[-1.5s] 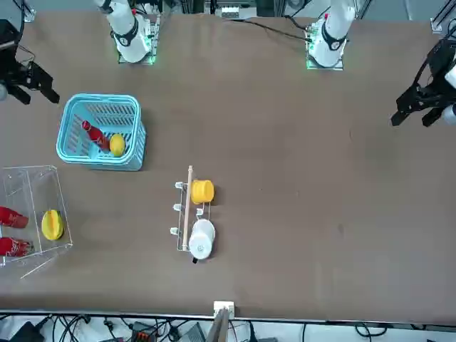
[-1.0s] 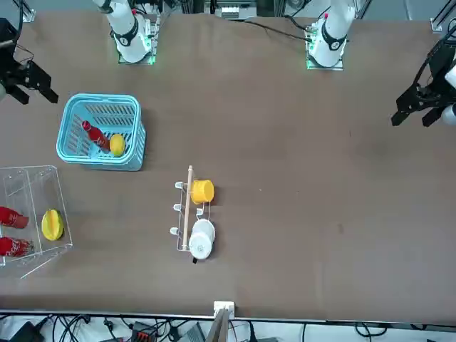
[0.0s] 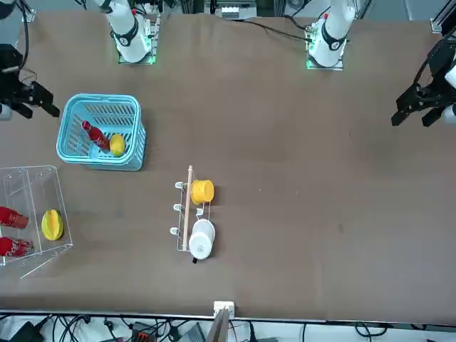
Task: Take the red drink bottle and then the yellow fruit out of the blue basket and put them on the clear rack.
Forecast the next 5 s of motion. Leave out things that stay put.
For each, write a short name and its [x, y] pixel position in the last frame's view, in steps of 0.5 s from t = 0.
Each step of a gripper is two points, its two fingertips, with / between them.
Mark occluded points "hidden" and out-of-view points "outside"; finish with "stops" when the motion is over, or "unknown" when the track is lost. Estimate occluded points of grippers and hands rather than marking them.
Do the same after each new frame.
left gripper: [58, 115]/[30, 117] [63, 121]/[36, 123] [68, 128]/[43, 128] [83, 125]/[60, 126] [88, 125]/[66, 125] [90, 125]/[69, 125] [92, 129]/[73, 129] [95, 131]/[76, 132] [96, 131]/[80, 132] [97, 129]/[83, 130] [97, 129]/[83, 130]

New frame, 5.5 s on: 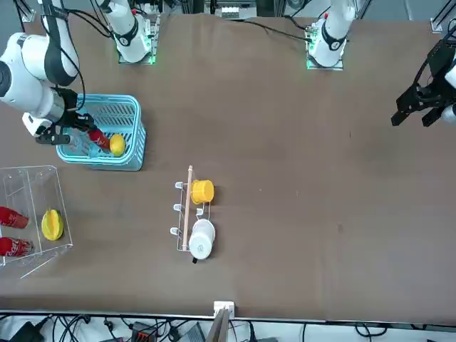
red drink bottle: [97, 137] [77, 134] [56, 131] [26, 140] [7, 160] [4, 170] [4, 173] [4, 175] stops
left gripper: [95, 128]/[85, 130] [72, 123]/[62, 125] [49, 117]/[38, 120] [18, 126]/[8, 130] outside outside outside outside outside outside outside

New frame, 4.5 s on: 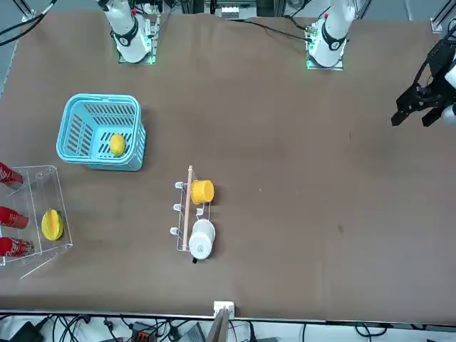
left gripper: outside outside outside outside [21, 133]/[9, 135] [69, 132]/[43, 134] [89, 134]/[66, 136] [110, 135]/[90, 138] [118, 137]/[99, 139] [121, 138]/[103, 141] [124, 140]/[107, 143]

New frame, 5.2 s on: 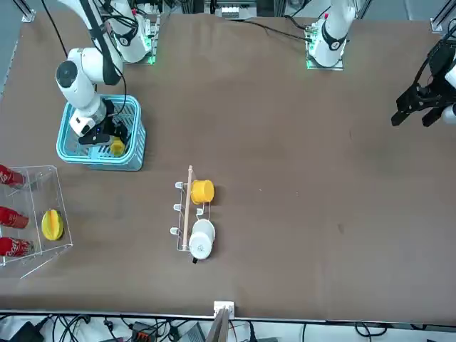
yellow lemon: [118, 145] [118, 146] [119, 147] [118, 147] [108, 143] [88, 142] [57, 144] [36, 158] [34, 178] [42, 188] [47, 192]
left gripper: [125, 142]/[108, 145] [128, 145]/[111, 148] [128, 146]/[113, 148] [127, 147]/[111, 148] [118, 141]/[101, 143] [98, 138]/[81, 142] [69, 139]/[50, 145] [47, 150]/[29, 159] [45, 170]/[28, 180] [51, 179]/[36, 190] [56, 184]/[41, 194]

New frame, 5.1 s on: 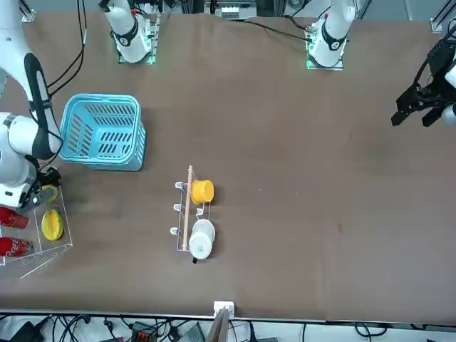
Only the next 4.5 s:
left gripper: [57, 185]/[42, 195] [58, 185]/[43, 195] [56, 183]/[41, 194] [56, 183]/[39, 194] [52, 183]/[32, 193] [46, 184]/[22, 192] [38, 180]/[11, 190] [40, 161]/[11, 167] [43, 135]/[13, 137] [44, 116]/[14, 115]

